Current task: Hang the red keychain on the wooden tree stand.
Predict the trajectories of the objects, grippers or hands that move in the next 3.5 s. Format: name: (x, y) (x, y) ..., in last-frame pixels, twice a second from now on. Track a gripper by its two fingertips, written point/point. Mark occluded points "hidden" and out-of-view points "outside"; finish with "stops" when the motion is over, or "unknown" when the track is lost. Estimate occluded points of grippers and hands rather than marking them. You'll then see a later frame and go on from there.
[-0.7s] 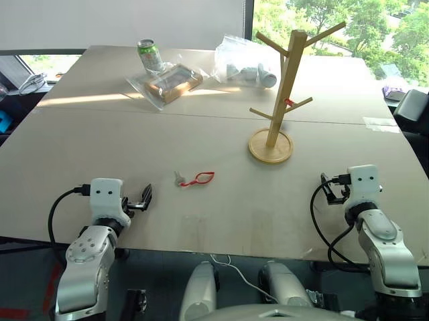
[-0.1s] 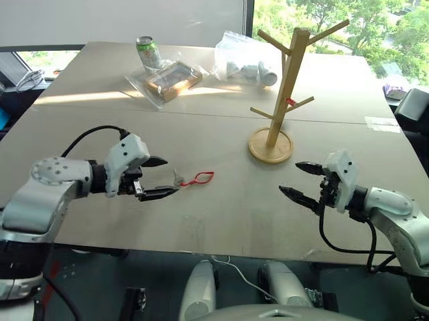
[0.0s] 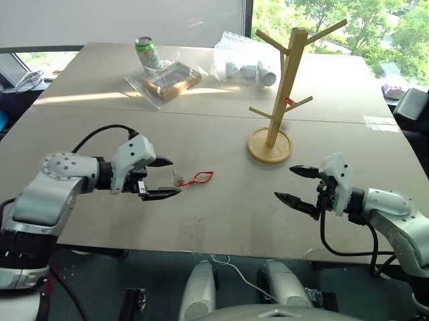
red keychain with key: (194, 179) (195, 178) (198, 168) (220, 141) (286, 114) (289, 109) (289, 114) (294, 120)
left gripper: (173, 163)/(182, 191) (186, 172)/(190, 185) (195, 168)/(196, 172) (214, 143)/(215, 147) (276, 113)/(277, 117) (280, 108)/(280, 112) (269, 106)/(274, 123) (254, 101)/(267, 136)
right gripper: (289, 169)/(274, 193) (286, 173)/(271, 198) (287, 168)/(271, 194) (301, 146)/(280, 170) (332, 117)/(300, 138) (337, 121)/(304, 141) (335, 125)/(303, 146) (330, 128)/(300, 150)

